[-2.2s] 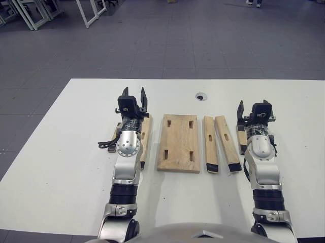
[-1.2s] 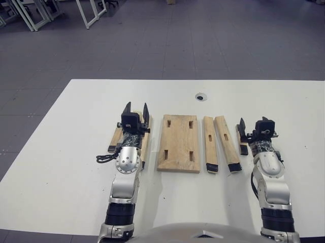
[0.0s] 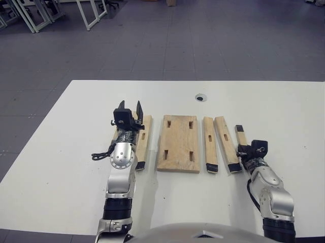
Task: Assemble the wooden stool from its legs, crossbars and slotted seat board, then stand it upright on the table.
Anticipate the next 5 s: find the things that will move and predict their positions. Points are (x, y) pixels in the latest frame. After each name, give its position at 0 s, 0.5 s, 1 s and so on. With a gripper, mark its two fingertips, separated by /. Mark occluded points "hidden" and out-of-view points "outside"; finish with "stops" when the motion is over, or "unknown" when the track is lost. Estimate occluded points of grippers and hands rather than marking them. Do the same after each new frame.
short wooden crossbar with black ends: (242, 140) (219, 105) (193, 101) (188, 108) (173, 112) (147, 117) (121, 123) (121, 121) stops
left gripper: (123, 100)/(139, 101) (163, 91)/(171, 89) (181, 85)/(187, 82) (178, 87)/(183, 85) (160, 94)/(165, 93) (134, 102)/(140, 101) (109, 109)/(115, 108) (98, 88)/(108, 87) (88, 67)/(101, 66) (108, 86)/(120, 86) (104, 96)/(120, 97)
right gripper: (239, 145)/(250, 144) (220, 115)/(228, 109) (197, 111)/(204, 101) (192, 118)/(199, 107) (196, 119)/(204, 108) (202, 119)/(211, 108) (208, 119)/(219, 108) (208, 119)/(219, 108) (208, 119)/(219, 108) (207, 120)/(218, 109) (207, 123)/(218, 112)

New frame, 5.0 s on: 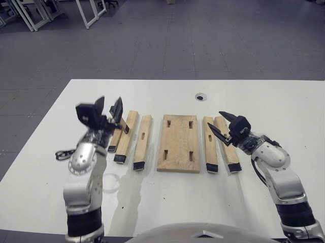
slotted wooden seat board: (179, 143) (179, 143) (179, 143) (179, 143) (179, 143) (179, 143) (175, 149) (170, 155) (167, 159) (167, 157) (171, 153)
short wooden crossbar with black ends: (120, 119) (120, 119) (140, 88) (172, 48) (202, 63) (202, 66) (200, 77) (198, 88) (197, 99) (195, 110) (185, 112)
wooden leg with black tip: (127, 137) (127, 137) (156, 109) (201, 74) (230, 91) (231, 95) (228, 99) (225, 103) (222, 110) (216, 121) (207, 119)
wooden leg with black tip: (143, 142) (143, 142) (143, 142) (143, 142) (143, 142) (143, 142) (140, 141) (137, 141) (135, 140) stops
left gripper: (104, 96)/(120, 97) (116, 147)/(132, 148) (141, 131)/(151, 131) (177, 107)/(182, 108) (192, 122)/(198, 125) (192, 126)/(198, 130) (173, 137)/(179, 140) (155, 147)/(160, 150) (144, 153)/(149, 156) (144, 151)/(150, 154) (149, 150)/(154, 153)
right gripper: (207, 123)/(218, 112) (208, 124)/(220, 113) (208, 117)/(218, 111) (208, 107)/(212, 108) (207, 98)/(198, 100) (208, 104)/(203, 103) (206, 110)/(203, 107) (203, 116)/(204, 111) (201, 123)/(204, 117) (198, 132)/(202, 127) (190, 132)/(199, 124)

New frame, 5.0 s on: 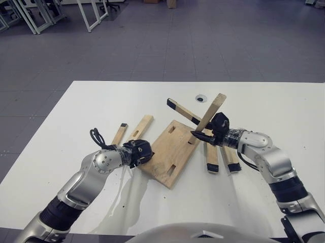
slotted wooden seat board: (171, 153) (178, 149) (178, 151) (178, 151) (178, 151) (179, 145) (186, 136) (188, 133) (187, 134) (190, 134) (197, 134)
short wooden crossbar with black ends: (185, 112) (193, 106) (194, 109) (195, 108) (196, 109) (192, 102) (194, 94) (196, 91) (196, 91) (194, 91) (193, 91)
wooden leg with black tip: (207, 119) (216, 111) (216, 115) (217, 115) (217, 116) (214, 107) (216, 95) (218, 92) (217, 92) (216, 91) (214, 87)
wooden leg with black tip: (211, 144) (213, 145) (215, 147) (216, 147) (216, 147) (216, 147) (216, 147) (216, 147) (216, 147) (216, 147) (225, 146)
wooden leg with black tip: (227, 144) (229, 144) (229, 144) (229, 144) (229, 144) (229, 144) (229, 145) (234, 143) (237, 142) (243, 139) (260, 62)
left gripper: (149, 150)/(154, 153) (156, 146)/(161, 149) (155, 147)/(161, 150) (155, 147)/(161, 150) (155, 147)/(161, 150) (153, 139)/(162, 145) (159, 132)/(172, 139) (161, 130)/(174, 135) (149, 131)/(163, 134) (153, 136)/(167, 142) (159, 136)/(173, 143)
right gripper: (190, 132)/(199, 124) (199, 125)/(204, 117) (202, 136)/(208, 125) outside (203, 67)/(218, 58) (226, 78)/(243, 75) (231, 127)/(248, 124) (230, 152)/(247, 146) (232, 152)/(250, 148) (239, 149)/(254, 147) (252, 85)/(268, 89)

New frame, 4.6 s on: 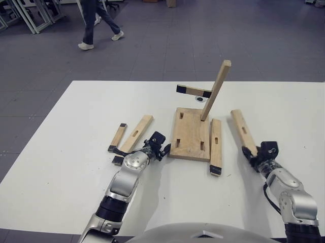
slotted wooden seat board: (190, 134) (198, 134) (198, 134) (198, 134) (198, 134) (198, 134) (198, 134) (203, 146) (207, 155) stops
short wooden crossbar with black ends: (194, 91) (192, 91) (192, 91) (192, 91) (192, 91) (192, 91) (192, 91) (194, 102) (195, 110) stops
wooden leg with black tip: (216, 91) (213, 87) (213, 87) (213, 87) (213, 87) (213, 87) (213, 87) (215, 96) (218, 103) stops
wooden leg with black tip: (216, 147) (227, 146) (227, 146) (227, 146) (227, 146) (227, 146) (227, 146) (228, 146) stops
wooden leg with black tip: (246, 138) (264, 43) (188, 74) (182, 85) (172, 93) (148, 92) (142, 96) (149, 107) (158, 115) (165, 115) (167, 114)
left gripper: (157, 137)/(171, 144) (159, 135)/(174, 142) (186, 95)/(195, 95) (191, 97)/(199, 97) (190, 98)/(197, 98) (162, 95)/(170, 97) (153, 98)/(162, 101) (160, 108)/(167, 114) (169, 115)/(175, 122) (174, 116)/(179, 124) (176, 116)/(180, 124)
right gripper: (242, 147)/(256, 146) (255, 70)/(271, 75) (214, 112)/(220, 105) (208, 119)/(214, 111) (205, 126)/(210, 117) (209, 135)/(215, 124) (212, 142)/(213, 127) (220, 158)/(212, 145) (225, 167)/(215, 157) (226, 168)/(216, 158) (225, 157)/(216, 145)

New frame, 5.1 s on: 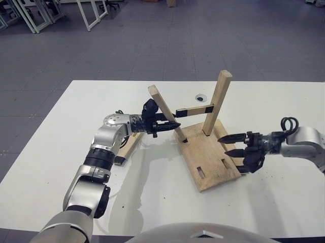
slotted wooden seat board: (207, 155) (208, 155) (209, 155) (210, 154) (212, 153) (205, 153) (199, 153) (191, 154) stops
short wooden crossbar with black ends: (195, 111) (197, 111) (199, 111) (200, 111) (202, 110) stops
wooden leg with black tip: (217, 103) (219, 103) (219, 103) (220, 102) (222, 101) (224, 104) (226, 106) (228, 109) stops
wooden leg with black tip: (168, 113) (174, 111) (177, 113) (178, 112) (180, 110) (179, 107) (179, 103) (181, 100) stops
left gripper: (177, 115)/(181, 124) (182, 113)/(186, 122) (187, 116)/(188, 125) (184, 120)/(188, 129) (181, 125)/(187, 133) (168, 67)/(181, 73) (154, 10)/(175, 13) (192, 1)/(211, 2) (183, 31)/(201, 34) (110, 76)/(129, 80) (101, 143)/(117, 145)
right gripper: (224, 153)/(217, 140) (185, 85)/(192, 66) (184, 106)/(185, 91) (199, 88)/(207, 72) (214, 69)/(230, 53) (216, 114)/(225, 99) (218, 159)/(220, 146) (212, 156)/(215, 143) (213, 154)/(216, 141) (221, 130)/(233, 121) (228, 131)/(240, 125)

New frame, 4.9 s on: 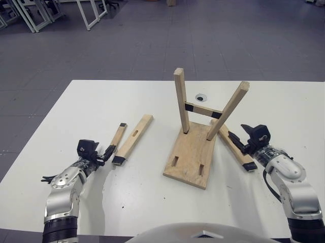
short wooden crossbar with black ends: (117, 137) (110, 141) (113, 141) (116, 142) (119, 143) (143, 131) (166, 119) (174, 114) (194, 124) (218, 131) (235, 130)
wooden leg with black tip: (234, 144) (234, 144) (234, 144) (234, 144) (234, 144) (234, 144) (234, 144) (234, 144) (234, 144) (238, 144) (245, 143)
left gripper: (99, 143)/(116, 145) (107, 143)/(120, 146) (108, 146)/(120, 149) (110, 148)/(119, 151) (111, 150)/(118, 153) (133, 137)/(140, 142) (155, 124)/(162, 131) (163, 118)/(171, 126) (150, 116)/(159, 125) (142, 114)/(152, 124) (141, 114)/(151, 122)
right gripper: (228, 131)/(241, 125) (227, 133)/(240, 126) (229, 130)/(241, 124) (230, 128)/(243, 122) (232, 126)/(244, 120) (209, 110)/(218, 107) (185, 94)/(192, 94) (178, 91)/(186, 88) (199, 106)/(209, 102) (222, 115)/(230, 111) (237, 115)/(246, 112)

